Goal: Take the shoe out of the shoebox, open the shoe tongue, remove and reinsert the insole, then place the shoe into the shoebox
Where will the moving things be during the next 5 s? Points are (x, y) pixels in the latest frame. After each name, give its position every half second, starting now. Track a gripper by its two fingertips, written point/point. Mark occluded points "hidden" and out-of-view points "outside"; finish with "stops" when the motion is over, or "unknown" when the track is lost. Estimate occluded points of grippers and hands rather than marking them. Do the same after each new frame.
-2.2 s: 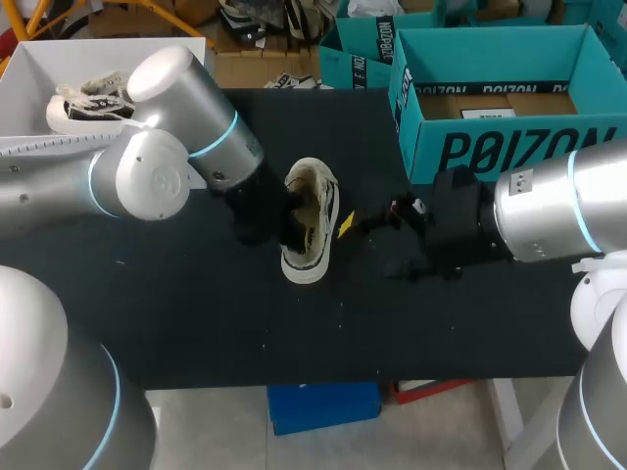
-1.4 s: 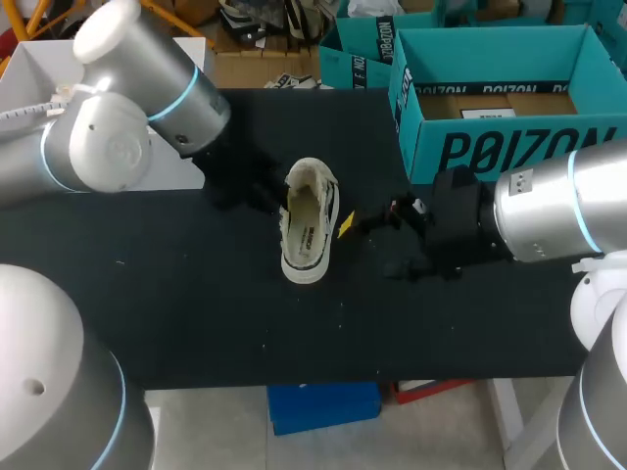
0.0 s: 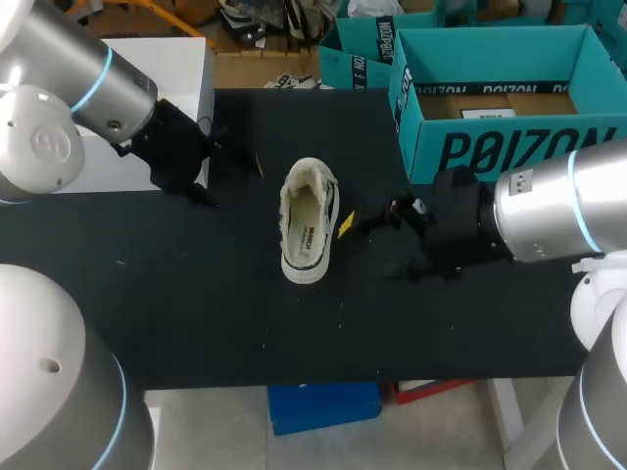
robot's left gripper: (261, 176)/(223, 202) (257, 140)/(228, 180) (277, 136)/(266, 155) (299, 160)/(299, 160) (300, 183)/(300, 183) (287, 177)/(287, 177) (296, 171)/(295, 172) (303, 191)/(302, 191) (272, 170)/(272, 170) (208, 168)/(208, 170) (164, 179)/(161, 191)

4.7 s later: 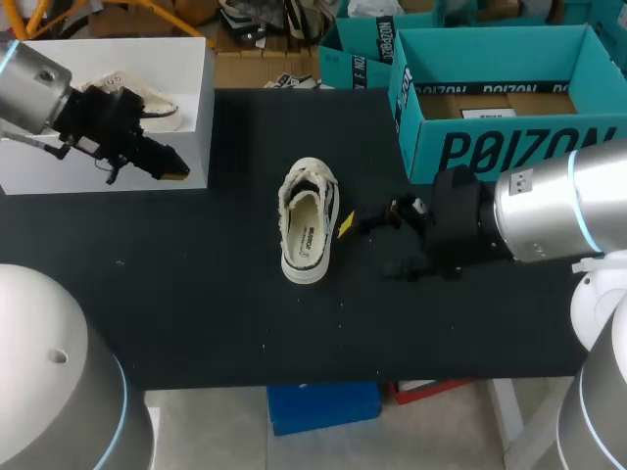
robot's left gripper: (186, 173)/(186, 175) (160, 174)/(155, 197) (162, 164)/(152, 208) stops
robot's right gripper: (342, 235)/(378, 270) (342, 235)/(378, 270) (342, 235)/(378, 270) (337, 210)/(380, 237) (308, 183)/(361, 202) (315, 189)/(370, 199) (315, 186)/(369, 187) (314, 181)/(365, 180) (312, 188)/(361, 186) (316, 194)/(354, 192) (321, 201)/(351, 199)

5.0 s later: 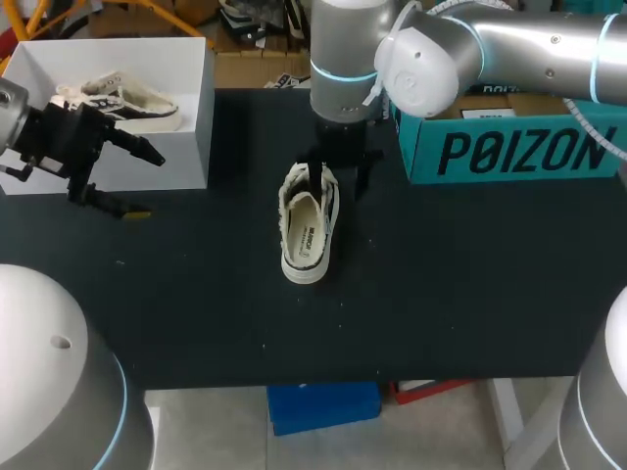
black and white canvas sneaker: (309, 220) (309, 220) (309, 220) (309, 221) (310, 221) (314, 184) (320, 137) (349, 115) (380, 95) (418, 82) (467, 61)
robot's right gripper: (321, 201)/(351, 200) (318, 212)/(347, 211) (319, 220)/(346, 218) (331, 220)/(332, 220) (331, 220)/(332, 220) (332, 199)/(333, 199) (340, 127)/(340, 126) (384, 73)/(384, 72) (386, 73)/(386, 72) (417, 62)/(417, 61) (472, 36)/(471, 35)

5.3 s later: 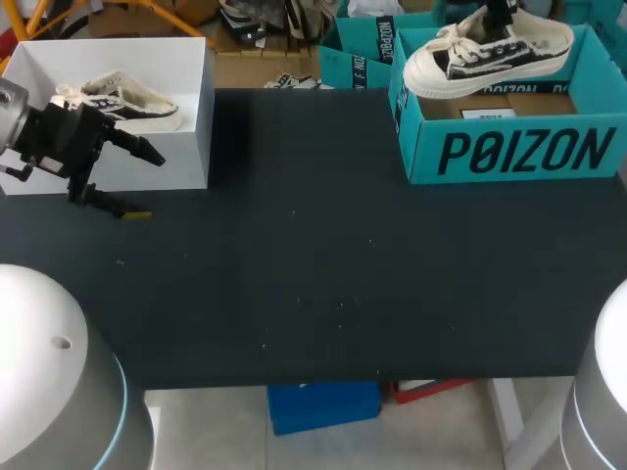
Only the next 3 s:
black and white canvas sneaker: (488, 55) (495, 73) (501, 91) (505, 109) (502, 123) (499, 128) (499, 128)
robot's right gripper: (487, 36)/(487, 35) (497, 58)/(497, 57) (505, 76)/(505, 76) (502, 103)/(502, 102) (497, 117)/(497, 117) (496, 124)/(493, 112) (507, 105)/(505, 90)

